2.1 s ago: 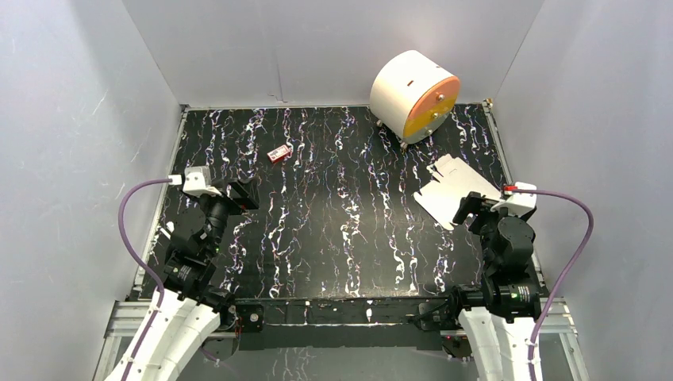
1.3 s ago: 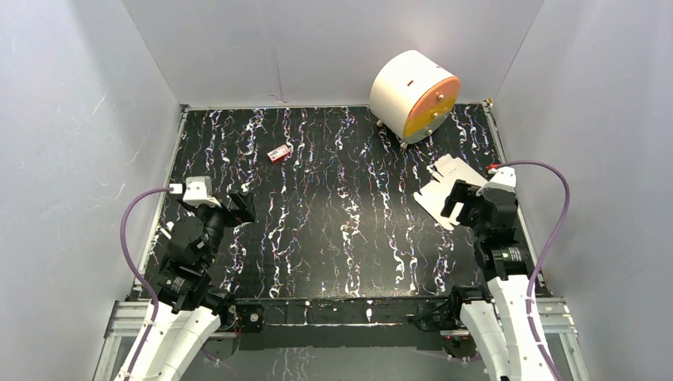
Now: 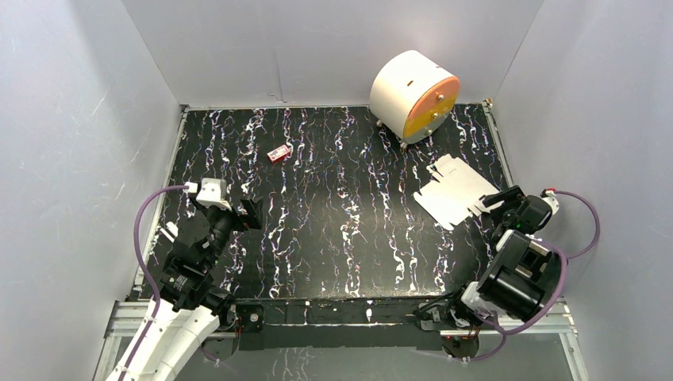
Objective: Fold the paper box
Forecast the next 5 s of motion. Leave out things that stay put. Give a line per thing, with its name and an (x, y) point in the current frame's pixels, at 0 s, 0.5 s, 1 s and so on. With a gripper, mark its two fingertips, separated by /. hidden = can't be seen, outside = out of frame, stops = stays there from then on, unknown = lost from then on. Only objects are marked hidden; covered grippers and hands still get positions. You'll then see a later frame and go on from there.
flat white paper box blank: (455, 190) (455, 190) (448, 193) (419, 204) (374, 224) (361, 234) (355, 239) stops
robot's left gripper: (230, 193)/(263, 196) (234, 193)/(267, 197) (234, 192)/(267, 198) (237, 193)/(270, 199) (261, 202)/(290, 205) (280, 212)/(304, 208) (288, 221)/(310, 214) (292, 217)/(313, 211) (295, 208)/(314, 201) stops
robot's right gripper: (490, 197)/(502, 215) (492, 200)/(497, 209) (490, 201)/(490, 201) (460, 200)/(460, 200) (411, 206)/(411, 206) (389, 219)/(389, 219) (386, 222)/(388, 223) (380, 217)/(382, 218) (379, 218)/(381, 219) (381, 213)/(382, 213) (381, 208)/(381, 208)

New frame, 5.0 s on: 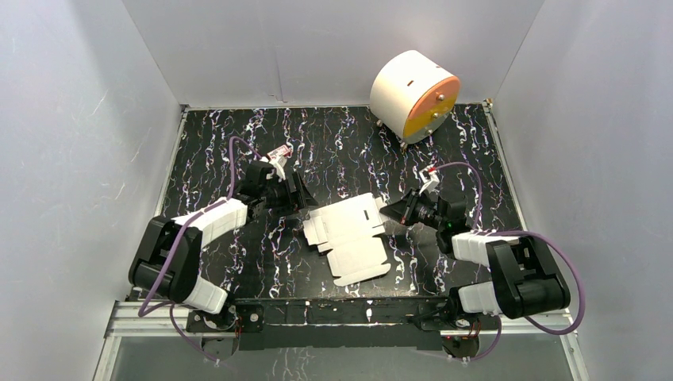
flat white paper box blank: (350, 237) (350, 236) (350, 235) (350, 234) (349, 234) (347, 236) (346, 236) (346, 239) (343, 244) (340, 249) (334, 250)
robot's left gripper: (299, 211)/(317, 204) (305, 208)/(320, 201) (311, 209)/(321, 203) (313, 211)/(320, 205) (318, 208)/(321, 206) (319, 207)/(321, 206) (321, 204)/(325, 203) (322, 209)/(329, 209) (322, 208)/(328, 209) (318, 214)/(320, 214) (316, 211)/(318, 211)
robot's right gripper: (381, 208)/(381, 208) (383, 207)/(383, 207) (383, 209)/(383, 209) (383, 207)/(383, 207) (383, 207)/(383, 207) (382, 211)/(382, 211) (380, 213)/(380, 213) (379, 217)/(379, 217) (380, 217)/(380, 217) (375, 213)/(388, 213) (367, 206)/(383, 206)

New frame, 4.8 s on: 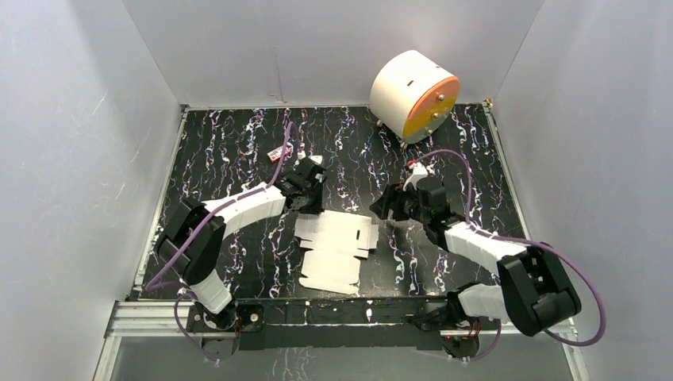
flat white paper box blank: (334, 249) (334, 249) (334, 248) (334, 246) (339, 242) (346, 238) (351, 234) (349, 243) stops
robot's left gripper: (317, 210)/(319, 210) (315, 207)/(317, 207) (315, 205)/(317, 205) (316, 206)/(318, 205) (317, 205)/(319, 205) (319, 207)/(321, 207) (316, 214)/(320, 213) (310, 211)/(324, 208) (301, 209)/(319, 205) (304, 221)/(321, 217) (308, 224)/(320, 221)
robot's right gripper: (371, 206)/(388, 205) (365, 207)/(378, 208) (363, 211)/(369, 212) (362, 212)/(363, 212) (363, 205)/(363, 205) (360, 200)/(361, 199) (345, 187)/(346, 187) (352, 201)/(363, 197) (357, 208)/(371, 203) (356, 205)/(366, 202) (354, 206)/(363, 203)

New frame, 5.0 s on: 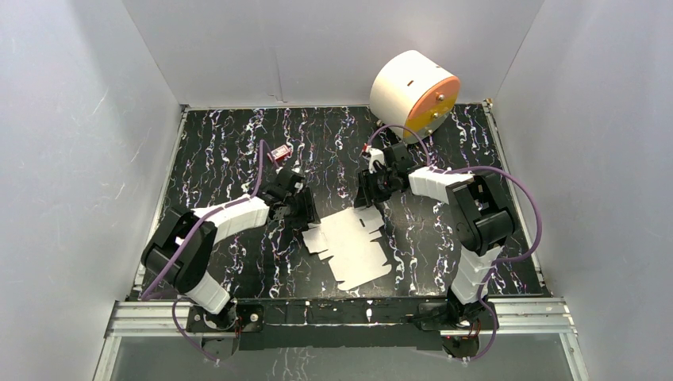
robot's left gripper: (308, 224)/(320, 221) (303, 226)/(316, 220) (309, 224)/(317, 220) (318, 216)/(323, 212) (313, 221)/(320, 217) (317, 221)/(319, 220) (319, 208)/(320, 207) (318, 209)/(320, 209) (320, 207)/(322, 207) (321, 211)/(323, 210) (306, 208)/(317, 205)

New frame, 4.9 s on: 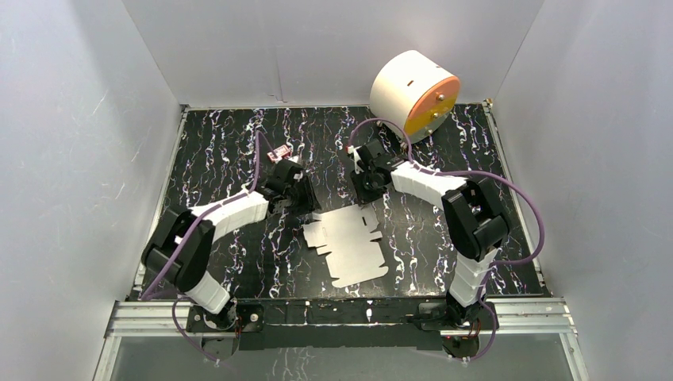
robot's left gripper: (312, 210)/(320, 208) (294, 224)/(310, 219) (296, 239)/(311, 233) (302, 240)/(312, 236) (309, 231)/(318, 226) (322, 227)/(332, 223) (330, 227)/(340, 224) (306, 219)/(319, 215) (290, 245)/(305, 239) (300, 246)/(309, 241) (305, 238)/(312, 234)
robot's right gripper: (360, 204)/(363, 202) (366, 202)/(379, 199) (369, 220)/(379, 219) (367, 217)/(372, 217) (367, 217)/(371, 216) (367, 218)/(371, 217) (367, 219)/(371, 218) (368, 221)/(374, 220) (362, 221)/(369, 220) (358, 223)/(362, 223) (354, 214)/(355, 214)

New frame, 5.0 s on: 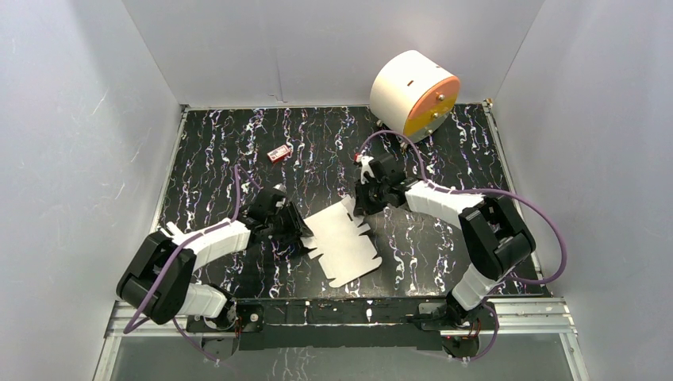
flat white paper box blank: (341, 241) (341, 241) (343, 240) (342, 239) (340, 239) (339, 238) (338, 237) (338, 233) (337, 227) stops
robot's left gripper: (305, 238)/(312, 234) (309, 233)/(316, 229) (310, 233)/(317, 228) (313, 230)/(322, 225) (308, 226)/(320, 222) (294, 223)/(311, 217) (289, 244)/(306, 236) (297, 241)/(312, 231) (298, 241)/(311, 230) (305, 234)/(312, 227) (308, 229)/(309, 227)

